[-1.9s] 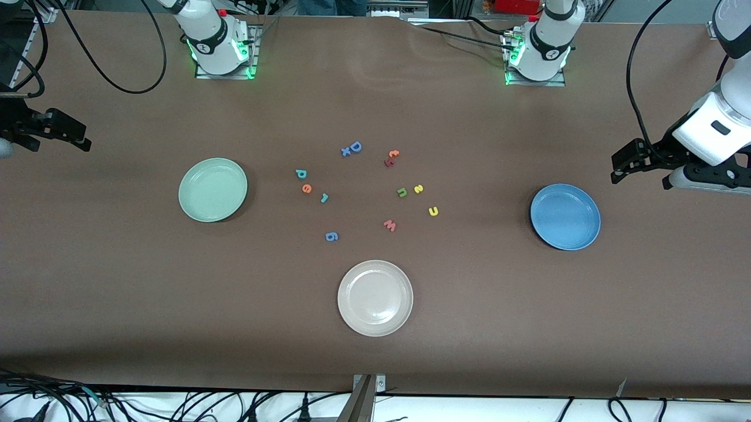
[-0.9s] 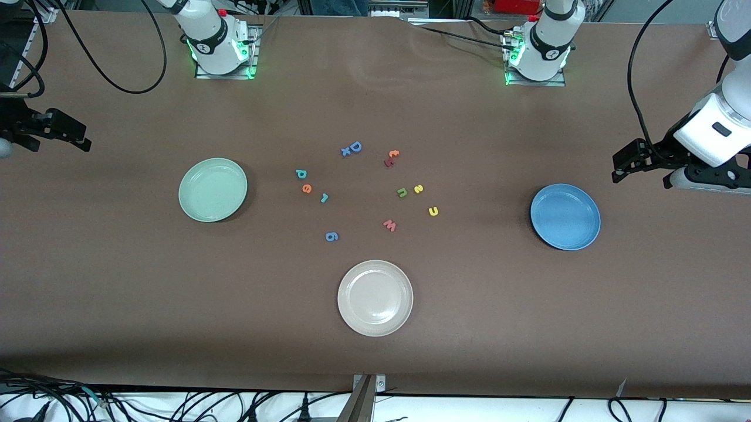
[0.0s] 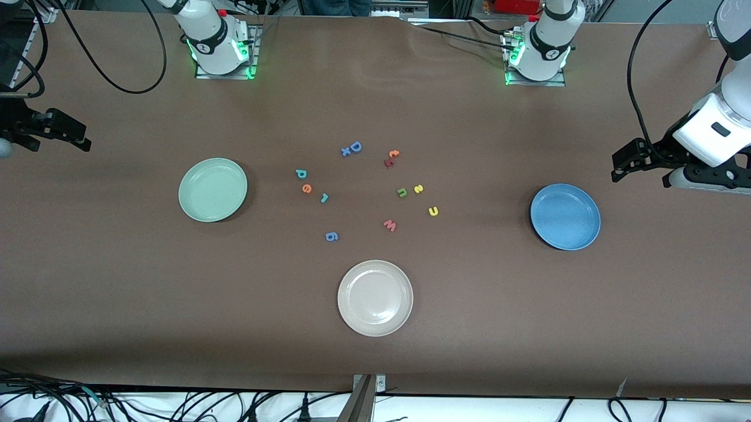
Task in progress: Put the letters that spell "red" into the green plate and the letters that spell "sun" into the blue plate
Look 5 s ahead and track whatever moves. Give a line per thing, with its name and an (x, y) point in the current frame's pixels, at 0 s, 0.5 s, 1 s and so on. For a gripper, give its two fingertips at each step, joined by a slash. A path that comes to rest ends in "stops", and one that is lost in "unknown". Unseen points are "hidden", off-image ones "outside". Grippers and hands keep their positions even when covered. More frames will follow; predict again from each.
robot's left gripper: (615, 177)/(662, 182) (635, 173)/(684, 177) (636, 168)/(684, 171) (634, 165)/(682, 168) (632, 164)/(680, 168) (632, 164)/(680, 168) (632, 164)/(680, 168) (632, 164)/(680, 167) (632, 163)/(679, 166) (631, 163)/(678, 166) (626, 162)/(674, 166)

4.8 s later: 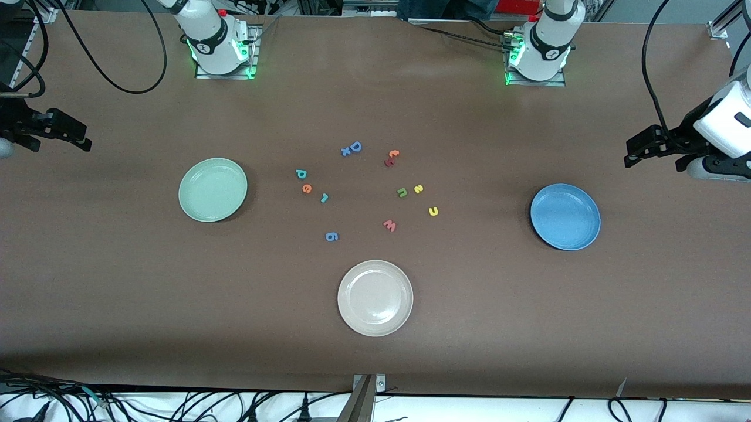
robot's left gripper: (627, 162)/(674, 166) (626, 162)/(674, 166) (621, 162)/(668, 167) (609, 164)/(653, 168) (565, 181)/(605, 189) (504, 197)/(540, 196) (462, 210)/(493, 202) (440, 211)/(470, 203) (427, 210)/(454, 202) (420, 209)/(443, 201) (421, 209)/(441, 202)
robot's right gripper: (40, 147)/(87, 147) (40, 147)/(87, 147) (41, 146)/(88, 146) (52, 142)/(99, 141) (138, 168)/(180, 162) (206, 184)/(242, 183) (267, 186)/(298, 190) (283, 189)/(307, 194) (292, 192)/(313, 196) stops

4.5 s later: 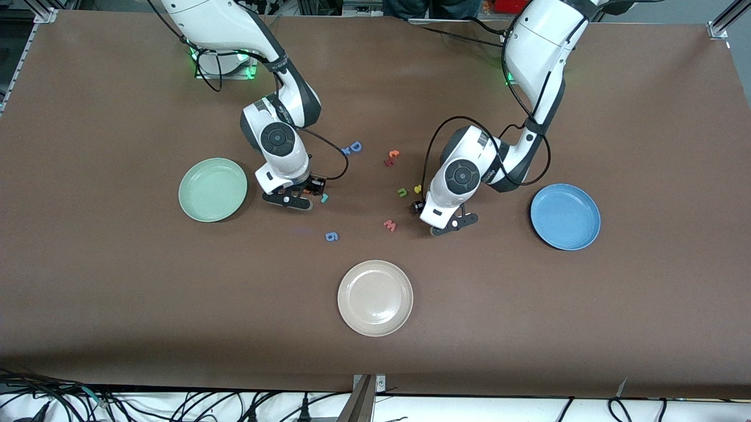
orange letter e: hidden hidden (307, 191) hidden hidden hidden hidden hidden hidden hidden (214, 186)
robot's left gripper: (419, 209)/(443, 201) (421, 209)/(441, 203) (424, 210)/(442, 205) (429, 210)/(440, 207) (433, 211)/(441, 209) (471, 224)/(480, 222) (546, 226)/(556, 228) (556, 213)/(565, 215) (556, 217)/(566, 220) (541, 216)/(570, 225) (480, 200)/(512, 203)
robot's right gripper: (294, 189)/(314, 193) (297, 189)/(314, 193) (302, 191)/(311, 192) (248, 197)/(258, 198) (204, 189)/(214, 190) (204, 185)/(214, 185) (198, 185)/(220, 186) (207, 184)/(238, 189) (257, 173)/(286, 184) (280, 171)/(305, 186) (287, 170)/(307, 184)

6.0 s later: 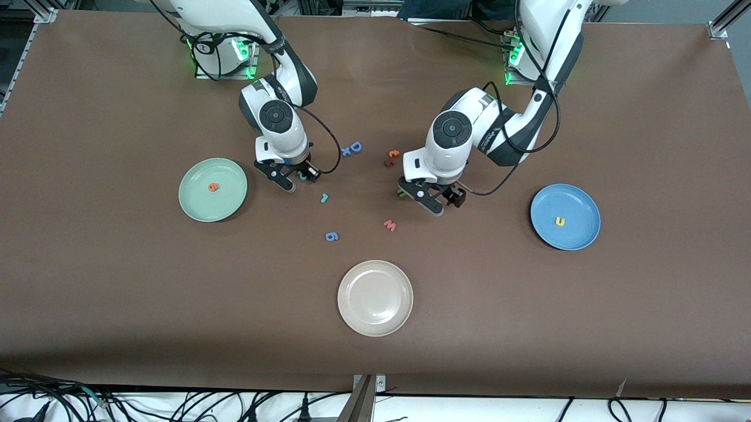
teal letter d: (302, 173) (300, 176) hidden hidden hidden (231, 186) stops
robot's left gripper: (423, 182)/(448, 202) (417, 180)/(435, 202) (412, 173)/(428, 195) (413, 175)/(429, 195) (414, 178)/(428, 197) (413, 179)/(427, 198) (412, 181)/(425, 198) (418, 190)/(424, 199) (437, 206)/(442, 213) (499, 226)/(505, 233) (546, 211)/(553, 218)
robot's right gripper: (299, 171)/(309, 178) (295, 172)/(305, 179) (235, 177)/(247, 182) (218, 178)/(230, 182) (213, 176)/(238, 185) (253, 178)/(276, 189) (307, 194)/(324, 203) (315, 200)/(326, 206) (323, 201)/(326, 203) (297, 205)/(300, 206) (223, 199)/(227, 200)

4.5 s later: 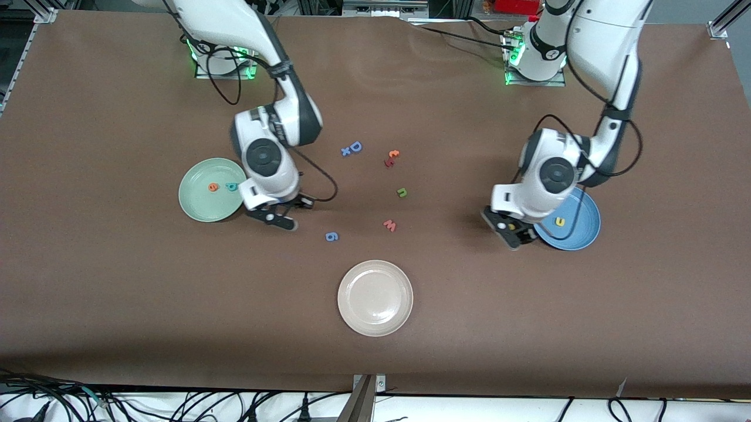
robot's left gripper: (503, 226)/(509, 233) (546, 211)/(553, 217) (536, 199)/(544, 205) (533, 201)/(554, 219) (509, 200)/(531, 222) (451, 191)/(475, 213) (420, 197)/(438, 223) (398, 192)/(413, 217) (401, 189)/(415, 213) (398, 185)/(412, 208) (398, 185)/(412, 207)
robot's right gripper: (293, 205)/(296, 206) (221, 199)/(225, 199) (206, 201)/(210, 201) (192, 200)/(217, 200) (186, 193)/(221, 193) (127, 165)/(170, 167) (68, 153)/(117, 155) (51, 148)/(98, 147) (45, 133)/(92, 134) (48, 138)/(96, 138) (50, 138)/(97, 138)

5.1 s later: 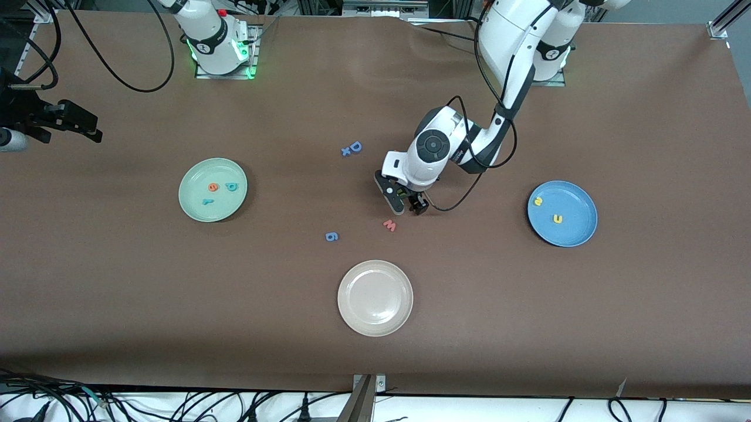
robot's left gripper: (398, 185)/(412, 207) (399, 185)/(412, 207) (400, 186)/(412, 207) (400, 186)/(409, 204) (400, 189)/(407, 201) (403, 193)/(407, 201) (449, 213)/(456, 221) (527, 213)/(536, 221) (551, 206)/(560, 213) (558, 211)/(567, 217) (556, 210)/(571, 220)

